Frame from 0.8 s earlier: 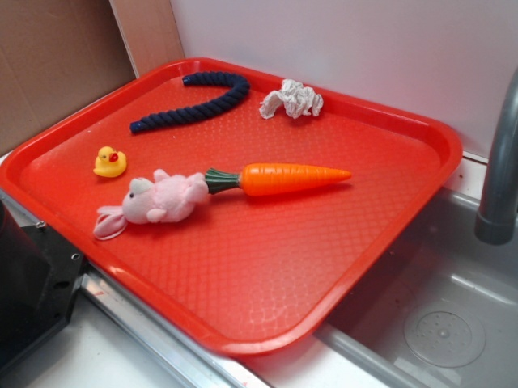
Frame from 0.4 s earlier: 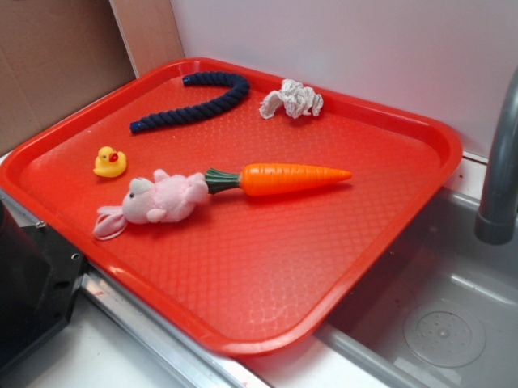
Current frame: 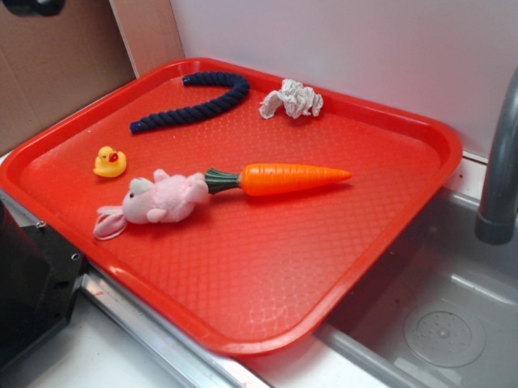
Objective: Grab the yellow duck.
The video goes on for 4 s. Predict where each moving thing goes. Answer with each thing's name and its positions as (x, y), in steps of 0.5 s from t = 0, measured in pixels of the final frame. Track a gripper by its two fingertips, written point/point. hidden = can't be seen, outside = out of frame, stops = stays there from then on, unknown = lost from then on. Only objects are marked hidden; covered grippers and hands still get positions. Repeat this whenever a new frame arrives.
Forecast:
yellow rubber duck: (110, 163) (110, 163) (110, 163) (110, 163) (110, 163) (112, 163) (113, 163) (114, 125) (126, 80)
robot's right gripper: outside/(47, 11) (0, 68)/(66, 47) (37, 112)/(101, 86) (54, 139)/(116, 117) (70, 153)/(129, 133) (96, 163)/(141, 150) (105, 167)/(137, 158) (107, 133)/(137, 127) (126, 80)/(156, 76)

